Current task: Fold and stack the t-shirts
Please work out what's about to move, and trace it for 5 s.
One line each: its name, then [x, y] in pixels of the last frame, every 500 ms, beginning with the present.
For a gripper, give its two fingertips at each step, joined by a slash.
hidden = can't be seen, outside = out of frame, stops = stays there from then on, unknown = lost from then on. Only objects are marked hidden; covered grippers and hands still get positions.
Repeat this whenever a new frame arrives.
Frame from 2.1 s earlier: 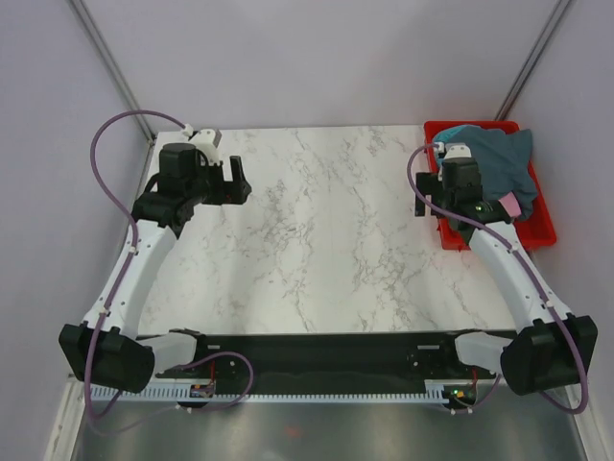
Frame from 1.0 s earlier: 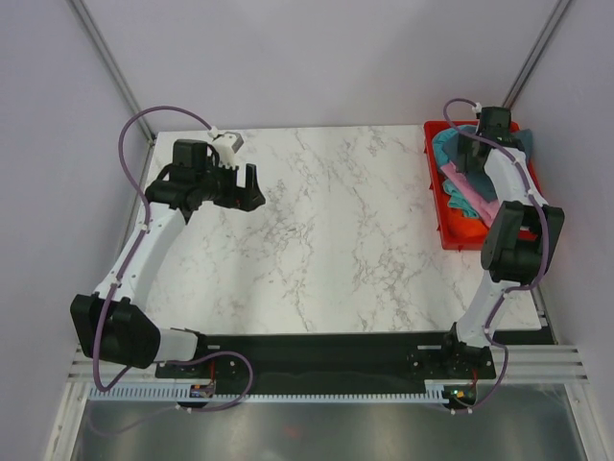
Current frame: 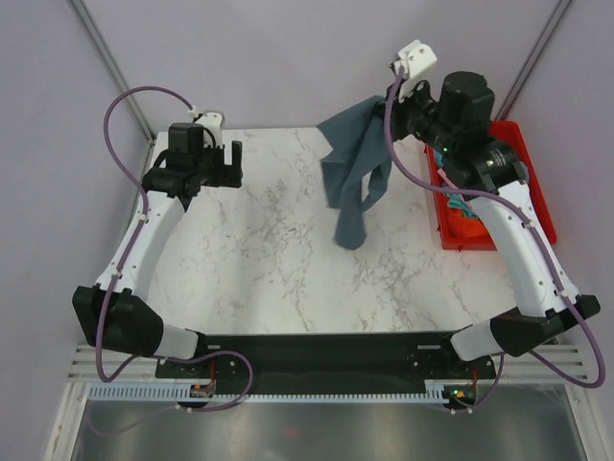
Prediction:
slate blue t-shirt: [355, 165] [297, 235] [296, 235] [297, 235] [298, 235] [272, 174] [273, 189] [310, 224] [324, 231] stops
robot's left gripper: [208, 170]/[241, 174] [209, 187]/[241, 190] [220, 229]/[249, 230] [223, 230]/[243, 228] [241, 226]/[241, 226] [232, 114]/[232, 114] [278, 118]/[278, 118] [325, 170]/[348, 187] [251, 214]/[277, 225] [239, 230]/[265, 237] [237, 229]/[263, 235]
robot's right gripper: [376, 104]/[376, 104] [362, 199]/[388, 181] [327, 193]/[349, 180] [317, 190]/[338, 178] [322, 172]/[345, 157] [348, 146]/[377, 130] [353, 149]/[382, 133] [369, 161]/[398, 146] [321, 233]/[333, 212] [325, 259]/[334, 238] [324, 251]/[330, 237]

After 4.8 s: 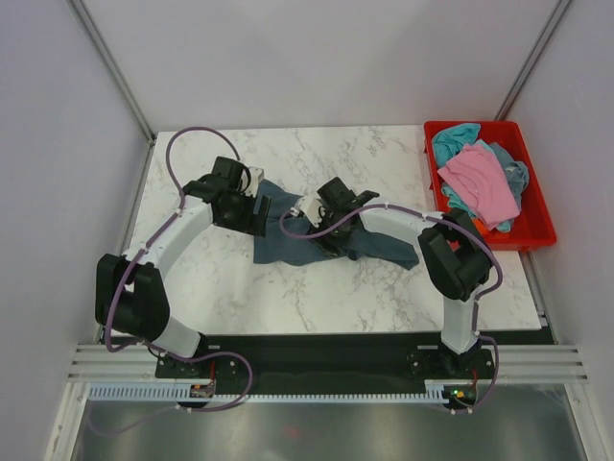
robot's right gripper: [325, 256]/[333, 239] [321, 240]/[326, 229] [313, 239]/[319, 226] [314, 244]/[318, 236] [322, 244]/[324, 241] [320, 245]/[324, 236] [319, 243]/[322, 237] [321, 242]/[321, 242] [321, 241]/[321, 241] [319, 215]/[319, 215] [320, 222]/[320, 222]

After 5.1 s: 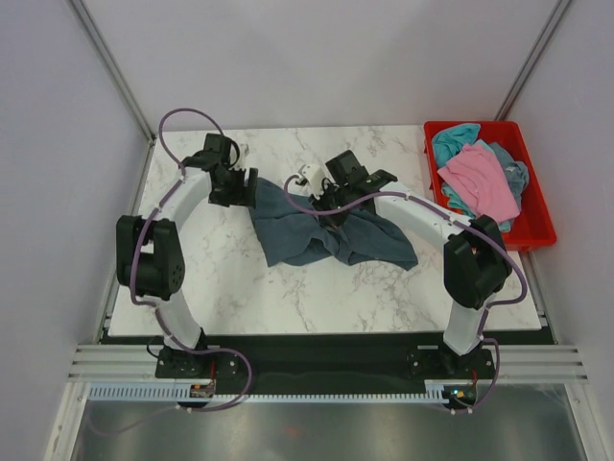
slate blue t-shirt: [327, 229] [327, 229] [327, 229] [325, 228] [313, 224] [300, 221] [298, 227] stops
robot's left gripper: [231, 205]/[255, 207] [238, 201]/[259, 203] [246, 197]/[259, 198] [256, 201]/[256, 201] [238, 158]/[238, 158] [232, 173]/[232, 173] [238, 188]/[254, 192] [263, 217]/[278, 221] [263, 220]/[281, 225] stops
robot's right gripper: [321, 225]/[321, 225] [327, 226]/[327, 226] [332, 221]/[332, 221] [333, 220]/[333, 220] [331, 185]/[331, 185] [337, 190]/[337, 190] [338, 226]/[343, 218] [347, 221]/[354, 212] [358, 225]/[368, 211] [371, 210]/[385, 201] [359, 216]/[369, 215]

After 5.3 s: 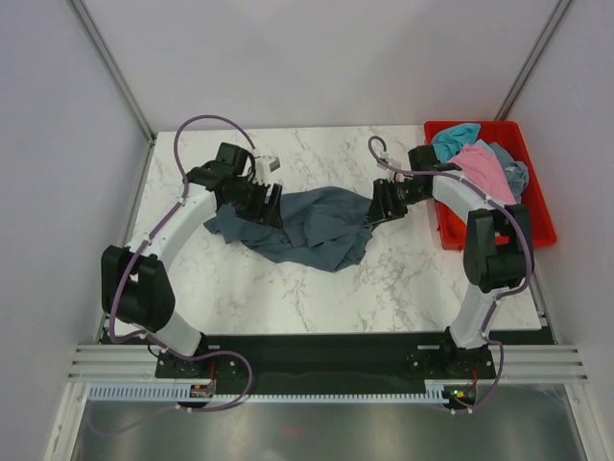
slate blue t-shirt: [298, 227] [298, 227] [298, 227] [298, 227] [298, 227] [298, 227] [309, 221] [319, 209] [320, 206] stops
robot's left gripper: [264, 221]/[282, 226] [264, 221]/[282, 227] [264, 221]/[282, 227] [263, 222]/[282, 227] [263, 222]/[281, 227] [263, 222]/[281, 227] [257, 218]/[276, 224] [227, 220]/[247, 230] [220, 228]/[239, 238] [229, 229]/[245, 238] [235, 212]/[235, 212]
robot's right gripper: [364, 223]/[372, 222] [364, 224]/[372, 224] [365, 224]/[370, 224] [364, 222]/[368, 223] [363, 224]/[369, 225] [365, 225]/[365, 225] [367, 157]/[367, 157] [373, 110]/[373, 110] [374, 109]/[374, 109] [374, 108]/[374, 108] [381, 103]/[381, 103]

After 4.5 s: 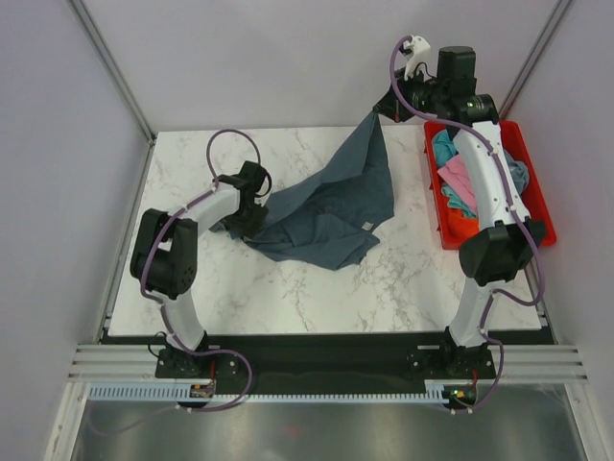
slate blue t-shirt: [320, 206] [322, 202] [324, 191] [328, 182] [345, 224] [337, 255] [331, 253] stops
robot's left gripper: [229, 229]/[245, 238] [235, 212]/[235, 212] [201, 160]/[201, 160] [136, 125]/[136, 125] [187, 148]/[187, 148] [249, 197]/[249, 197] [242, 155]/[260, 168] [239, 182]/[256, 186] [271, 181]/[284, 187] [269, 194]/[278, 200] [269, 195]/[276, 200]
robot's right gripper: [374, 108]/[374, 108] [381, 103]/[381, 103] [432, 86]/[432, 86] [567, 50]/[567, 50] [533, 49]/[533, 49] [410, 117]/[410, 117] [388, 124]/[388, 124] [384, 127]/[384, 127] [381, 136]/[381, 136] [380, 138]/[380, 138] [380, 142]/[380, 142]

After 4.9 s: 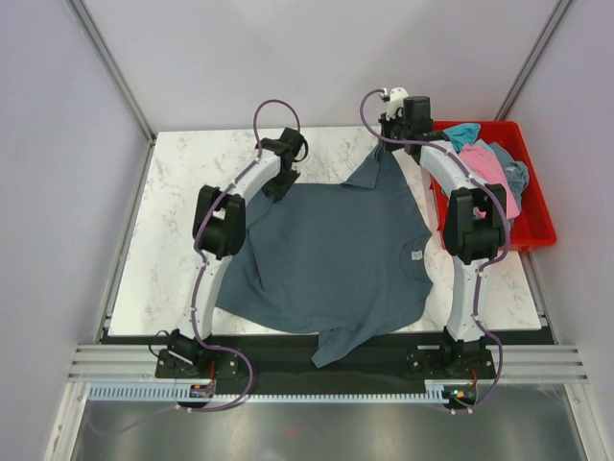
slate blue t-shirt: [329, 253] [329, 252] [330, 248] [331, 244] [344, 215] [349, 249] [370, 292] [342, 282] [324, 247] [314, 227] [308, 221]
robot's left gripper: [268, 195]/[276, 201] [274, 197]/[275, 198] [270, 193]/[270, 193] [251, 158]/[251, 158] [183, 138]/[183, 138] [82, 172]/[82, 172] [114, 181]/[114, 181] [224, 206]/[224, 206] [229, 163]/[229, 163] [221, 136]/[221, 136] [209, 138]/[209, 138]
robot's right gripper: [380, 141]/[380, 141] [381, 144]/[381, 144] [381, 144]/[381, 144] [404, 111]/[404, 111] [506, 73]/[506, 73] outside outside [444, 128]/[444, 128] [399, 118]/[399, 118] [390, 84]/[390, 84] [378, 95]/[378, 95]

